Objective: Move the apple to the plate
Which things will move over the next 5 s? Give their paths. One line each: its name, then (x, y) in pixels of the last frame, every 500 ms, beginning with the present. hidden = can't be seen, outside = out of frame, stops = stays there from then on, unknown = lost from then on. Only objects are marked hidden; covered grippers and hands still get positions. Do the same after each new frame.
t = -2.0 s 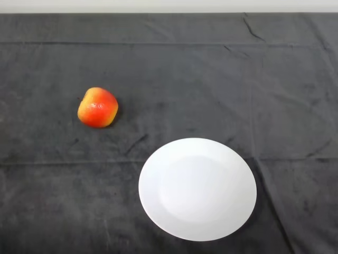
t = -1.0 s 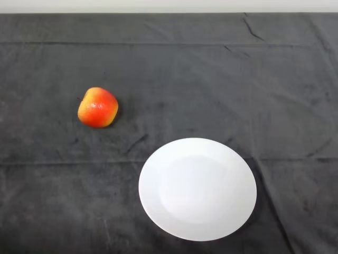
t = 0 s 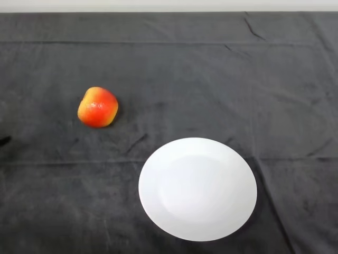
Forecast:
red and yellow apple: (98, 107) (98, 107) (98, 107) (98, 107) (98, 107) (98, 107) (99, 114) (117, 110) (170, 93) (188, 92) (195, 104)
robot's left hand: outside (23, 103) (64, 102) (79, 91) (84, 100) (86, 104) (101, 111) (128, 107) (147, 105) (140, 92) (154, 98)

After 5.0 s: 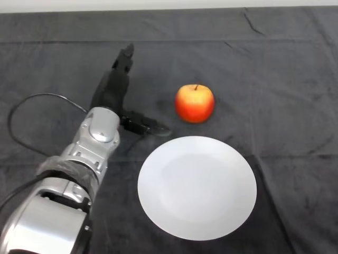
red and yellow apple: (195, 104) (194, 108) (195, 110) (195, 110) (195, 111) (195, 116) (195, 116) (189, 115) (181, 105) (196, 94) (226, 91)
robot's left hand: (154, 98) (174, 113) (186, 120) (195, 117) (198, 119) (199, 115) (198, 113) (191, 110) (185, 101) (211, 88) (252, 92)

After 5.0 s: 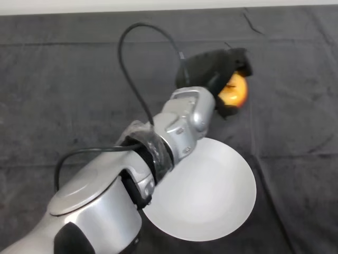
red and yellow apple: (226, 91) (248, 95) (212, 122) (207, 139) (206, 152) (200, 152) (199, 148) (193, 150) stops
robot's left hand: (252, 92) (241, 91) (214, 130) (210, 148) (210, 151) (205, 141) (181, 122) (117, 118) (6, 75) outside outside

